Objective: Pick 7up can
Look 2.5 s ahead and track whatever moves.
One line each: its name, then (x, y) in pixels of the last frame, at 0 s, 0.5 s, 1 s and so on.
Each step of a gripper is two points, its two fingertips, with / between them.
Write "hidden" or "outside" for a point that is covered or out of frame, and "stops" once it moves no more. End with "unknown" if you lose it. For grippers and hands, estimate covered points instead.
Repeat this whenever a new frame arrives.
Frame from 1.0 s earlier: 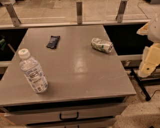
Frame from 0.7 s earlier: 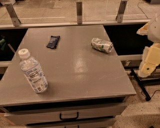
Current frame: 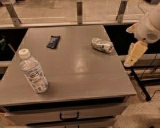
silver and green 7up can: (102, 46) (102, 46) (102, 46) (102, 46) (99, 47) (96, 48)
robot gripper: (127, 65)/(126, 31) (117, 60)/(120, 31) (109, 57)/(114, 32) (103, 54)/(107, 36) (98, 52)/(100, 40) (95, 52)/(95, 41)

